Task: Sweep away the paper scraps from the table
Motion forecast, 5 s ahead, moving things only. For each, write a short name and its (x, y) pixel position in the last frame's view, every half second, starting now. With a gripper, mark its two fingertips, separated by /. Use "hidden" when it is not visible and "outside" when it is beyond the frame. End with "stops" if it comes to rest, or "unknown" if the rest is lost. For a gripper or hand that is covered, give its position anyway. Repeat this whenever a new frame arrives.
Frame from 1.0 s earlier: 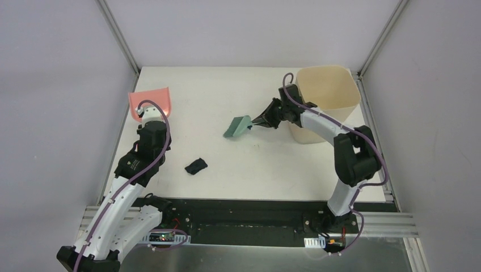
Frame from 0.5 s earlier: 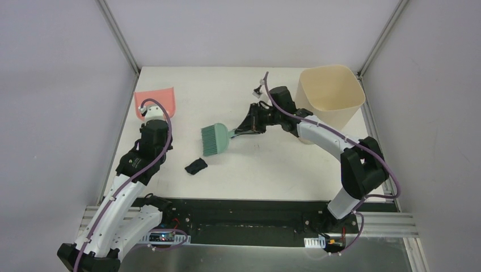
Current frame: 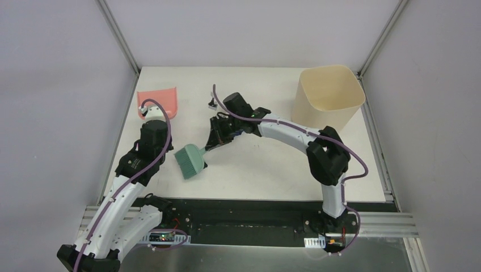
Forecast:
pink dustpan: (157, 106) (170, 110) (201, 122) (216, 145) (223, 156) (226, 156) (229, 154) (233, 152) (236, 148) (226, 129) (237, 112)
green hand brush: (194, 159) (216, 154) (243, 135) (261, 114) (262, 108) (257, 114) (253, 124) (262, 115) (271, 106) (270, 104) (281, 117)
black paper scrap: (196, 166) hidden (240, 138) (242, 140) (243, 141) (240, 144) (235, 149) (236, 148) (243, 143) (235, 131) (247, 116)
blue paper scrap: (240, 131) hidden hidden (240, 131) (240, 131) hidden hidden hidden (231, 133) (222, 122) (233, 104)
robot's left gripper: (159, 137)/(164, 136) (167, 138)/(172, 138) (187, 143)/(192, 144) (195, 160)/(200, 162) (203, 166)/(207, 168) (204, 168)/(208, 171) (204, 169)/(208, 172) (207, 166)/(211, 169) (211, 168)/(215, 171) (211, 158)/(215, 160) (217, 149)/(222, 151)
robot's right gripper: (207, 148)/(207, 148) (228, 146)/(228, 146) (255, 130)/(255, 130) (272, 104)/(272, 103) (268, 104)/(269, 104) (251, 120)/(251, 119) (251, 129)/(251, 128) (269, 110)/(270, 110) (276, 102)/(277, 102) (276, 100)/(277, 100) (288, 110)/(288, 110)

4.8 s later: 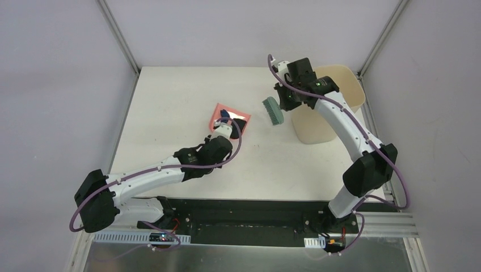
pink dustpan: (228, 124) (256, 86) (294, 74) (317, 61) (335, 59) (337, 54) (266, 41) (238, 103) (241, 134) (243, 141) (243, 141)
green hand brush: (275, 110) (294, 132) (293, 145) (292, 146) (290, 150) (290, 150) (287, 147) (277, 151) (271, 158) (270, 163) (271, 165)
black paper scrap: (238, 128) (265, 93) (302, 81) (324, 73) (341, 73) hidden (319, 110) stops
blue paper scrap: (225, 116) (252, 78) (288, 66) (309, 54) (336, 75) hidden hidden hidden hidden hidden hidden
robot's left gripper: (214, 152)/(219, 154) (234, 124)/(239, 126) (271, 105)/(276, 107) (288, 91)/(292, 95) (303, 75)/(304, 80) (301, 60)/(302, 64) (253, 68)/(256, 71) (223, 130)/(228, 132) (222, 158)/(227, 160) (224, 158)/(233, 162) (220, 156)/(231, 161)
robot's right gripper: (282, 106)/(283, 106) (304, 130)/(305, 129) (309, 144)/(310, 144) (309, 146)/(310, 146) (309, 147)/(310, 147) (309, 151)/(309, 151) (308, 147)/(308, 147) (296, 147)/(296, 147) (290, 156)/(291, 157) (291, 157)/(296, 160) (295, 156)/(304, 159)

